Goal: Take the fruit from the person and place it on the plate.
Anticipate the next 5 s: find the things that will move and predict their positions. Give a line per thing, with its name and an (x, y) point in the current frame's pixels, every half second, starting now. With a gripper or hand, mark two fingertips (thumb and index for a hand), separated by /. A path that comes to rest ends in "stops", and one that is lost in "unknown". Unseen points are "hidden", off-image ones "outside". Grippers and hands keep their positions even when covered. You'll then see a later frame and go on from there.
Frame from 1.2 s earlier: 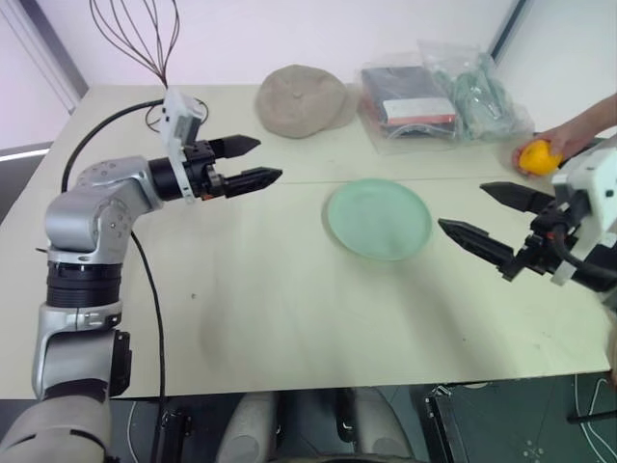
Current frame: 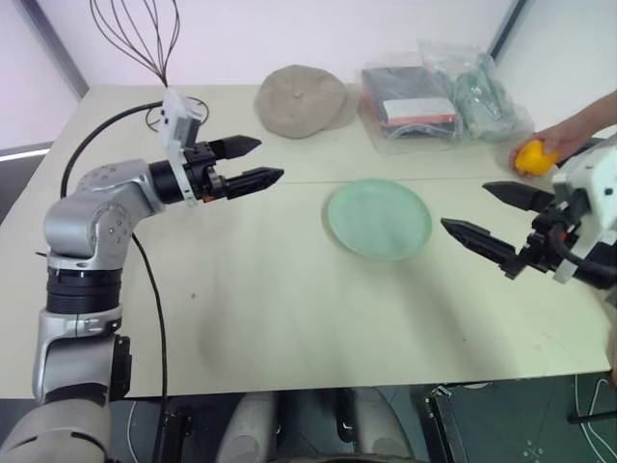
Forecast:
orange fruit: (535, 157) (404, 76) (287, 24) (280, 33) (278, 36) (275, 40) (297, 64) (360, 130) (364, 188) (363, 225) (372, 234)
left gripper: (261, 142)/(284, 171) (263, 138)/(286, 167) (244, 97)/(279, 128) (222, 43)/(269, 79) (238, 39)/(277, 70) (255, 34)/(284, 62) (278, 59)/(304, 83) (346, 125)/(364, 142) (355, 179)/(366, 197) (351, 208)/(361, 232) (337, 178)/(353, 209)
right gripper: (482, 185)/(441, 220) (480, 185)/(437, 219) (472, 175)/(429, 209) (461, 169)/(420, 203) (463, 169)/(420, 202) (465, 169)/(420, 202) (468, 170)/(423, 203) (465, 174)/(419, 206) (465, 178)/(419, 209) (467, 180)/(419, 210) (464, 196)/(419, 226)
person's hand: (546, 150)/(513, 156) (411, 56)/(383, 73) (292, 2)/(262, 32) (283, 9)/(259, 52) (281, 16)/(258, 56) (279, 23)/(257, 60) (429, 88)/(416, 102) (519, 142)/(517, 155) (528, 146)/(528, 161) (529, 147)/(529, 162) (532, 156)/(528, 161)

